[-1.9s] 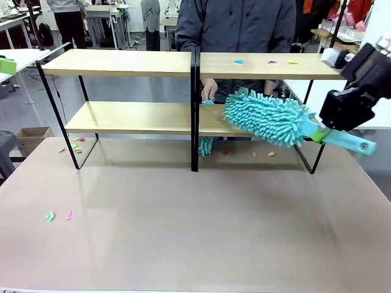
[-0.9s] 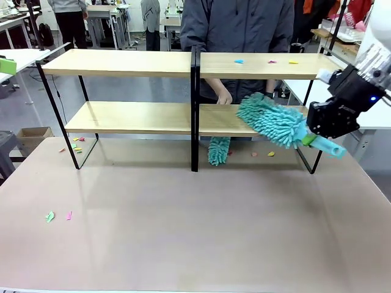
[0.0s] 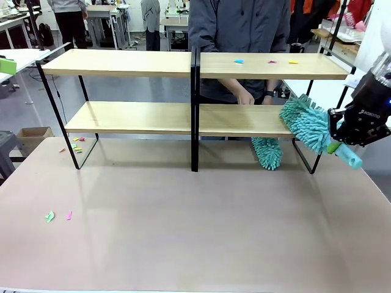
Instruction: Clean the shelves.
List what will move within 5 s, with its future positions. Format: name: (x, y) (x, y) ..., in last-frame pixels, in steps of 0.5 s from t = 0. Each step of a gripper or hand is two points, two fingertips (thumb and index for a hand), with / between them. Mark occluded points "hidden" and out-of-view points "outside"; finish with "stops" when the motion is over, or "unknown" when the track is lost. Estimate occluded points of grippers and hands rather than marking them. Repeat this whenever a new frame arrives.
turquoise microfiber duster: (318, 130) (325, 126) (318, 126) (310, 134) (343, 143) (366, 148) (384, 144) hidden hidden hidden hidden
turquoise microfiber duster: (260, 134) (275, 134) (284, 131) (279, 125) (247, 119) (233, 122) (225, 125) (240, 128) (261, 129) (277, 128) (274, 127)
hand on the left: (252, 105)/(247, 108) (260, 105)/(255, 108) (264, 104)/(259, 107) (253, 101)/(249, 105) (224, 101)/(219, 105) (206, 102)/(201, 107) (204, 103)/(199, 107) (229, 103)/(224, 106) (249, 103)/(245, 106) (260, 102)/(256, 106) (261, 102)/(256, 105)
hand on the right: (261, 110)/(262, 118) (262, 110)/(263, 118) (262, 110)/(263, 118) (260, 110)/(261, 118) (258, 112)/(260, 120) (255, 116)/(256, 124) (253, 118)/(254, 126) (253, 115)/(254, 123) (256, 113)/(257, 121) (259, 112)/(260, 120) (260, 113)/(261, 120)
robot's right gripper: (334, 155)/(329, 153) (335, 152)/(331, 151) (332, 146)/(327, 144) (323, 157)/(318, 155) (382, 162)/(379, 158) outside outside outside outside outside outside

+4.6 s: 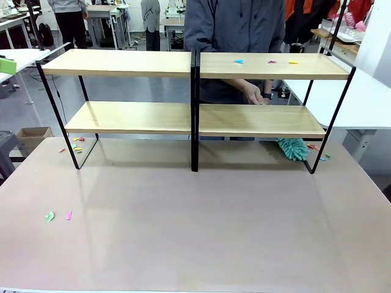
turquoise microfiber duster: hidden hidden hidden (389, 43) (368, 81) (334, 145) (301, 209) (304, 207) (307, 208) (307, 215) (304, 219)
turquoise microfiber duster: (280, 128) (273, 127) (266, 126) (270, 121) (278, 119) (282, 120) (287, 121) (257, 115) (239, 112) hidden hidden
hand on the left: (263, 102)/(258, 106) (260, 101)/(256, 105) (258, 101)/(253, 105) (257, 96)/(253, 101) (260, 93)/(257, 100) (264, 93)/(262, 100) (268, 93)/(266, 100) (237, 95)/(235, 101) (207, 101)/(204, 106) (190, 101)/(185, 105) (191, 80)/(188, 85)
robot's left gripper: (16, 69)/(5, 61) (16, 69)/(5, 61) (16, 69)/(5, 61) (17, 71)/(7, 63) (54, 105)/(48, 109) (80, 111)/(73, 121) (96, 115)/(89, 132) (108, 152)/(101, 170) (106, 159)/(104, 179) stops
robot's right gripper: outside outside outside outside outside outside (362, 224)/(361, 222) (364, 221)/(363, 219) (364, 222)/(362, 219) (362, 207)/(356, 199) outside/(374, 156)

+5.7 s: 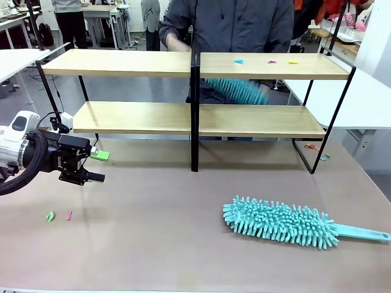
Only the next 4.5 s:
turquoise microfiber duster: (225, 83) (214, 28) (214, 37) (246, 43) (286, 44) (308, 39) (298, 41) (287, 54) hidden hidden
blue paper scrap: (239, 62) (239, 62) (239, 62) hidden hidden hidden (317, 154) stops
pink paper scrap: (272, 62) (272, 62) (272, 62) hidden hidden hidden (313, 154) stops
yellow paper scrap: (293, 62) (293, 62) (293, 62) hidden hidden hidden (323, 155) stops
hand on the left: (193, 51)/(191, 56) (201, 23)/(200, 30) (222, 20)/(216, 26) (247, 23)/(241, 28) (271, 27)/(268, 32) (282, 27)/(281, 32) (266, 35)/(263, 40) (227, 74)/(222, 79) (190, 118)/(186, 123) (183, 133)/(179, 139)
hand on the right: (260, 109)/(261, 117) (263, 114)/(264, 122) (265, 115)/(266, 123) (266, 115)/(267, 123) (268, 115)/(269, 123) (269, 116)/(270, 124) (269, 116)/(270, 124) (265, 119)/(266, 127) (260, 126)/(262, 134) (258, 132)/(262, 139)

